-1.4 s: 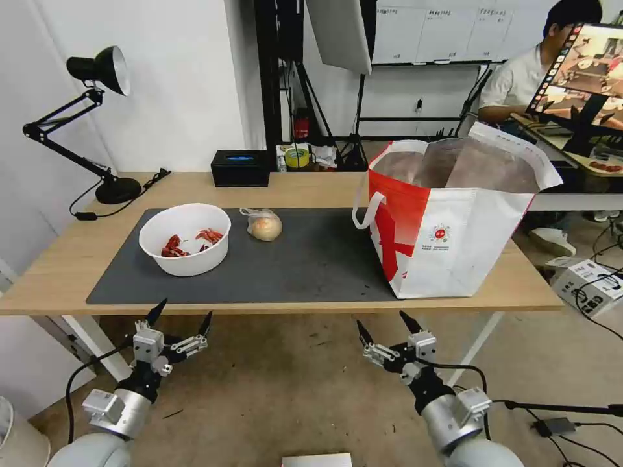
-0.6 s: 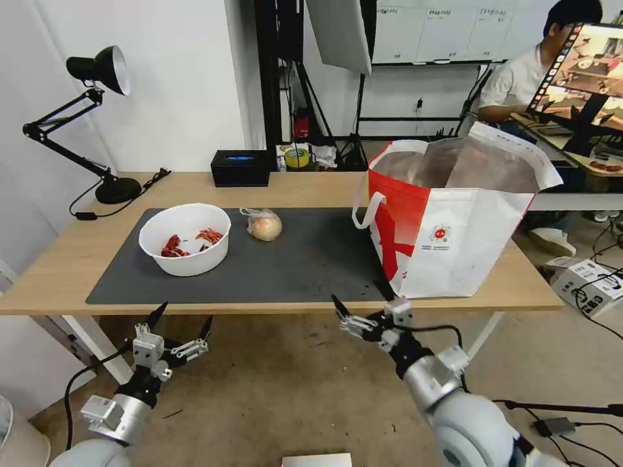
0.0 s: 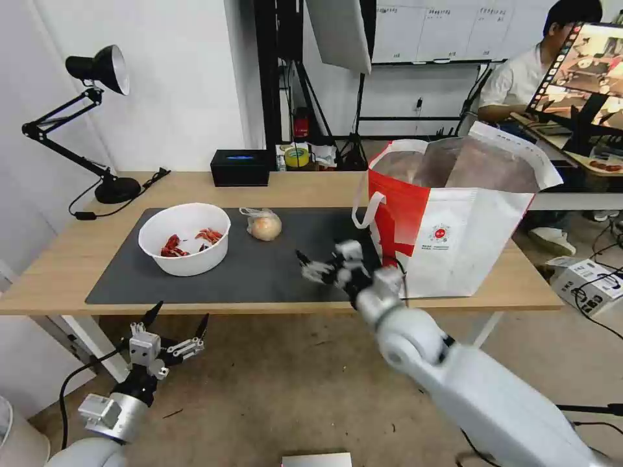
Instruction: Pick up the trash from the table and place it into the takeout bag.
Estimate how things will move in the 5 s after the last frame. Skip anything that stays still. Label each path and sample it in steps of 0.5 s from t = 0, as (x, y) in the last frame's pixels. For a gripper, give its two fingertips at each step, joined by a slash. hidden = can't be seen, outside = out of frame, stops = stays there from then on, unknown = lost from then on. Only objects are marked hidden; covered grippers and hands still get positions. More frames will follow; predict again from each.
bun in clear plastic bag: (264, 225) (264, 225) (264, 225) (264, 225) (263, 224) (263, 221) (270, 214) (307, 190) (366, 162) (413, 148) (451, 136)
robot's left gripper: (162, 303)/(208, 315) (162, 304)/(207, 315) (161, 301)/(205, 311) (155, 299)/(201, 309) (153, 299)/(199, 309) (153, 300)/(199, 310) (153, 301)/(199, 311) (155, 303)/(202, 313) (166, 300)/(212, 311) (177, 304)/(222, 316) (174, 306)/(220, 318)
robot's right gripper: (334, 239)/(296, 252) (304, 216)/(269, 223) (287, 216)/(253, 222) (285, 217)/(252, 224) (286, 219)/(255, 228) (280, 225)/(260, 231) (270, 227)/(267, 228) (301, 204)/(299, 204) (384, 153)/(382, 153) (443, 145)/(435, 146) (467, 146)/(431, 150)

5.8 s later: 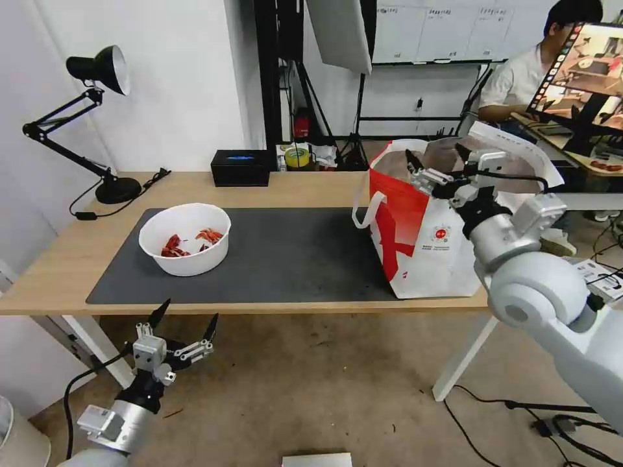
robot's left gripper: (170, 302)/(217, 315) (163, 301)/(212, 313) (162, 302)/(210, 313) (160, 303)/(209, 315) (161, 305)/(209, 316) (123, 260)/(174, 269) (115, 227)/(164, 236) (109, 208)/(153, 213) (120, 227)/(158, 222) (121, 237)/(159, 229) (125, 247)/(159, 235)
robot's right gripper: (459, 147)/(409, 153) (417, 203)/(372, 217) (437, 278)/(392, 288) (446, 303)/(401, 310) (440, 310)/(396, 316) stops

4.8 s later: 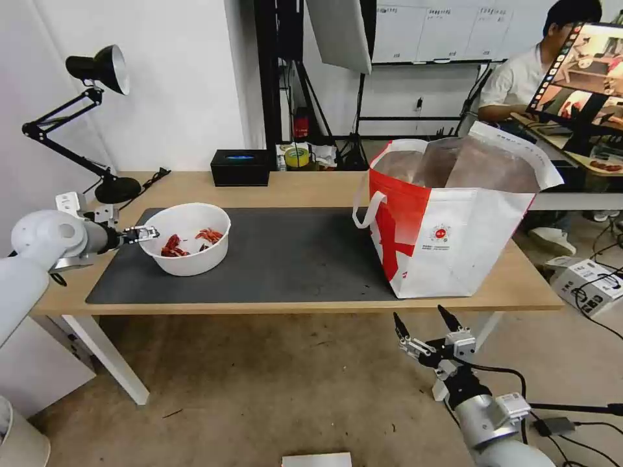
white bowl with crayfish shells: (185, 239) (185, 239) (188, 240) (212, 213) (290, 158) (368, 126) (427, 117) (436, 143) (425, 188) (420, 210) (420, 210)
robot's left gripper: (121, 243)/(158, 233) (131, 249)/(160, 239) (146, 249)/(155, 246) (177, 208)/(177, 208) (256, 154)/(256, 154) (355, 116)/(355, 115) (392, 107)/(392, 107) (392, 115)/(393, 115) (402, 152)/(414, 155) (362, 115)/(399, 116) (260, 147)/(297, 152)

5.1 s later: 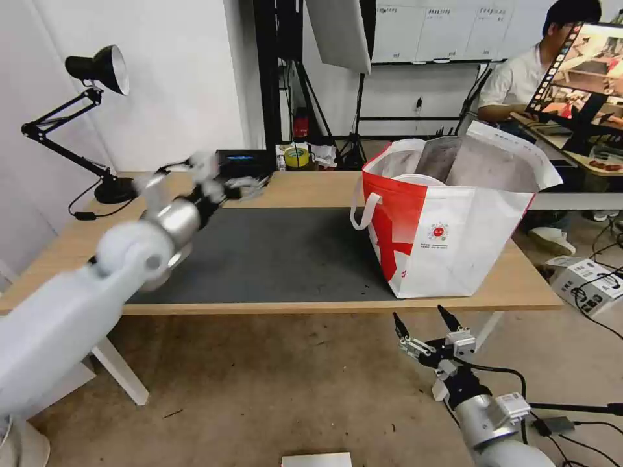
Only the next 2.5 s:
robot's left gripper: (239, 161)/(276, 166) (162, 217)/(202, 224) (127, 266)/(170, 269) (121, 302)/(164, 302) (119, 305)/(163, 305) unknown

